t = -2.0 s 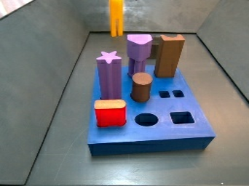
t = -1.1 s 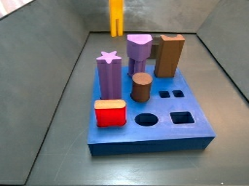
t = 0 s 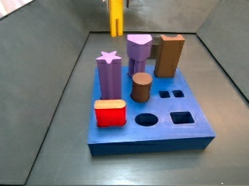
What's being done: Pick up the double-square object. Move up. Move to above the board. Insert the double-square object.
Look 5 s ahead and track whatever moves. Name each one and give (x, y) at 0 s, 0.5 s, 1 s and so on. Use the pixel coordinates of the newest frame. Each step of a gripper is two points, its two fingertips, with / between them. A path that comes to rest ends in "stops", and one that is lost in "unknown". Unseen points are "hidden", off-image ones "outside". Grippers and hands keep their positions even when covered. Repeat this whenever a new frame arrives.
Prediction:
yellow two-pronged double-square peg: (116, 17) (116, 17) (117, 17) (118, 17) (118, 16) (119, 12) (122, 6) (129, 2) hidden hidden hidden
gripper: (128, 8)/(109, 10) (128, 9)/(109, 10) (125, 9)/(114, 10) (123, 10)/(115, 10) (123, 9)/(115, 9) outside outside outside outside outside outside

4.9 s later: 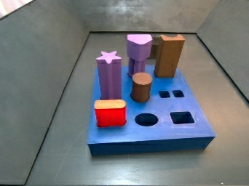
yellow two-pronged double-square peg: hidden (125, 0) (119, 3) (116, 6) (125, 9) (137, 12) (154, 16) (170, 24) (179, 34) (181, 45) (183, 57)
gripper: outside outside outside outside outside outside outside outside (198, 14)/(176, 15) (207, 40)/(186, 42) (200, 53)/(181, 54)

